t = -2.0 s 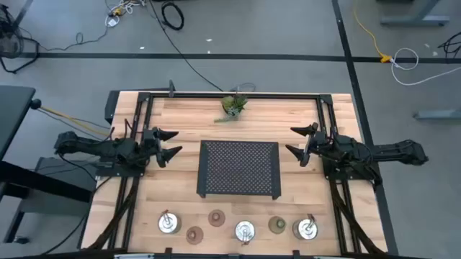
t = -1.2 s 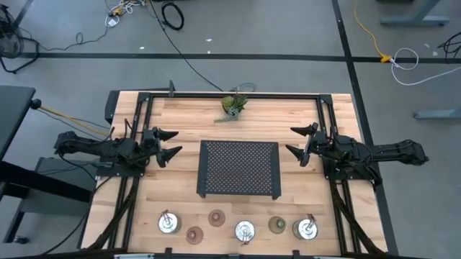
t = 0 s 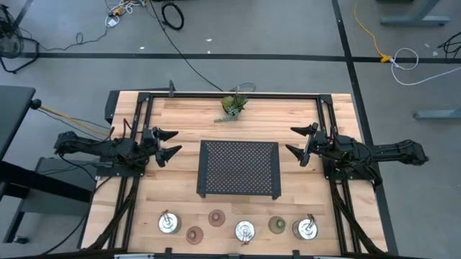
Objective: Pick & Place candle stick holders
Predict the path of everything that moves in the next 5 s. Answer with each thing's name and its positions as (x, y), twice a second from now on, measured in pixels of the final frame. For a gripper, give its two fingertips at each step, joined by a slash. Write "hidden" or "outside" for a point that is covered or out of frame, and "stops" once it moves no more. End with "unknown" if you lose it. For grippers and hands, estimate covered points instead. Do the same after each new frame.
robot's right gripper: (285, 144)/(290, 128) (296, 142)/(294, 126) (292, 185)/(278, 164) (300, 220)/(293, 192) (329, 253)/(310, 227) outside/(320, 241) outside/(308, 242) (309, 237)/(307, 219) (314, 233)/(319, 219) (312, 232)/(318, 218) (308, 232)/(314, 218)

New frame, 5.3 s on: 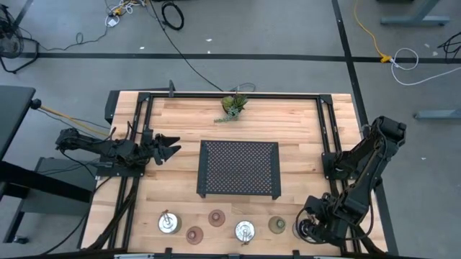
silver metal and glass candle holder: (305, 229) (305, 229) (305, 229) (306, 229) (307, 230) (306, 231) (305, 231) (303, 230) (301, 232) (298, 233) (296, 233)
robot's right gripper: (307, 229)/(313, 215) (306, 231)/(312, 217) (303, 228)/(309, 214) (305, 231)/(310, 220) (307, 233)/(311, 222) (310, 234)/(313, 222) (310, 231)/(312, 224) (304, 223)/(305, 221) (302, 217)/(303, 214) (298, 227)/(299, 224) (298, 228)/(299, 224)

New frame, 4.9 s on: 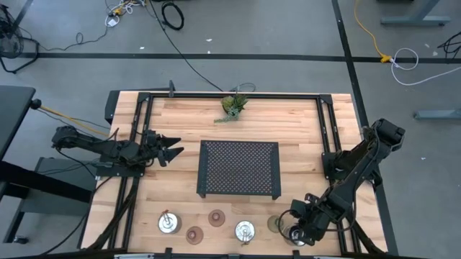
silver metal and glass candle holder: (296, 235) (295, 228) (294, 222) (292, 215) (284, 178) (270, 155) (267, 151) stops
robot's right gripper: (298, 228)/(298, 224) (298, 227)/(299, 226) (298, 223)/(298, 223) (299, 205)/(299, 205) (285, 167)/(285, 167) (268, 140)/(268, 140) (262, 140)/(262, 140) (264, 139)/(264, 139) (265, 140)/(265, 140) (264, 140)/(265, 137) (266, 143)/(268, 138)

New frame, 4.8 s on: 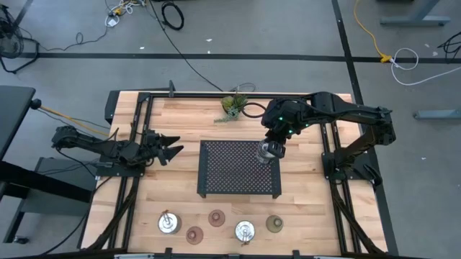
robot's right gripper: (264, 141)/(266, 136) (267, 152)/(268, 146) (264, 153)/(265, 148) (261, 150)/(263, 145) (258, 153)/(259, 147) (267, 148)/(268, 142) (280, 186)/(281, 180) (288, 225)/(288, 219) (285, 222)/(285, 216) (282, 222)/(283, 216) (280, 222)/(281, 216)

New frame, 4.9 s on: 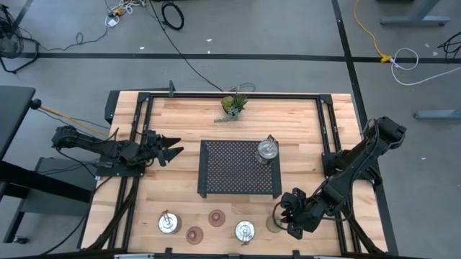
green glass candlestick holder: (274, 224) (274, 224) (277, 225) (277, 228) (278, 226) (269, 212) (265, 193) (264, 180) (264, 176) (264, 172) (264, 172)
robot's right gripper: (280, 222)/(281, 216) (279, 224)/(280, 218) (277, 226)/(278, 220) (278, 227)/(278, 226) (281, 222)/(281, 222) (278, 210)/(278, 210) (267, 176)/(267, 175) (265, 175)/(265, 174) (265, 167)/(265, 166) stops

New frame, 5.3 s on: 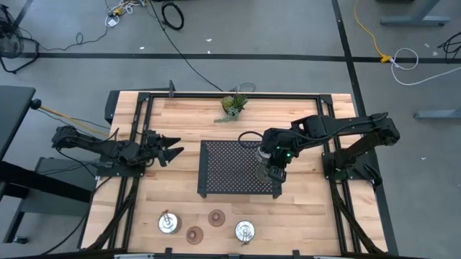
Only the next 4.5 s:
robot's right gripper: (267, 168)/(267, 166) (266, 172)/(266, 171) (265, 171)/(266, 169) (266, 172)/(267, 166) (265, 173)/(266, 167) (265, 169)/(265, 163) (265, 200)/(263, 194) (271, 242)/(269, 235) (283, 231)/(282, 229) (275, 229)/(274, 226)

